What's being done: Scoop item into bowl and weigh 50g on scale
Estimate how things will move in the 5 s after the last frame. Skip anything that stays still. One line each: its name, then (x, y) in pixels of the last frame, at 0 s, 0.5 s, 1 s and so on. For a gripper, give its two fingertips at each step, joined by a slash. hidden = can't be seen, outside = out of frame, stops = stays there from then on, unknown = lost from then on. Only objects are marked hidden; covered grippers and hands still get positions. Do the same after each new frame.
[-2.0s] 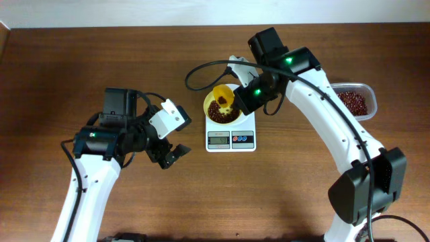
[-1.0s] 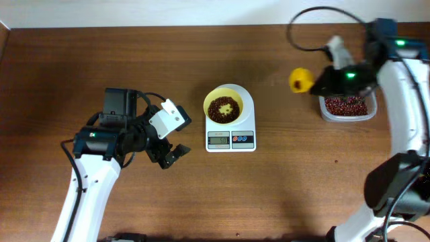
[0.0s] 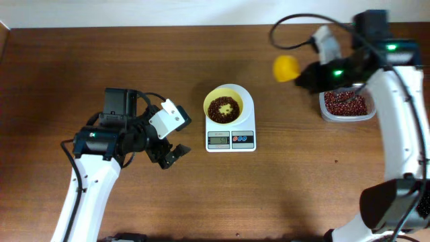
yellow measuring scoop: (296, 71) (247, 99) (239, 103) (241, 103) (242, 102) (246, 98) (246, 93) (366, 74) (322, 131) (303, 158) (303, 161)
yellow bowl: (223, 106) (223, 106) (223, 106) (223, 106) (224, 106) (229, 102) stops
robot's right gripper: (291, 83)/(292, 83) (236, 112)/(236, 112) (242, 109)/(242, 109) (244, 109)/(244, 109) (245, 109)/(245, 109) (247, 107)/(247, 107) (248, 101)/(249, 101) (357, 91)/(357, 91) (304, 154)/(304, 154) (285, 152)/(309, 172) (284, 160)/(308, 180)

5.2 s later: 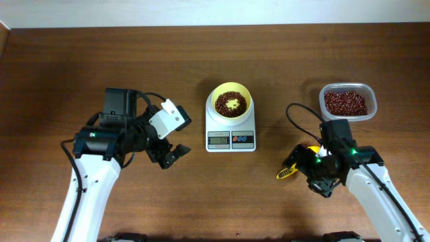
robot's right gripper: (284, 164)/(309, 185) (279, 138)/(306, 145) (290, 154)/(321, 149) (294, 160)/(326, 151) (295, 157)/(327, 151) (295, 150)/(327, 144) (295, 151)/(328, 143) (296, 151)/(330, 142) (297, 151)/(331, 142) stops

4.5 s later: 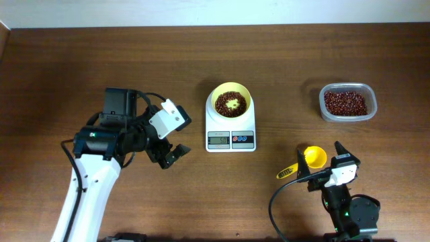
robot's left gripper: (171, 121)/(189, 150) (171, 121)/(189, 150) (171, 121)/(189, 150) (130, 155)/(165, 176) (141, 209)/(180, 235) (119, 144)/(157, 150) (126, 146)/(160, 150) (124, 146)/(159, 148) stops

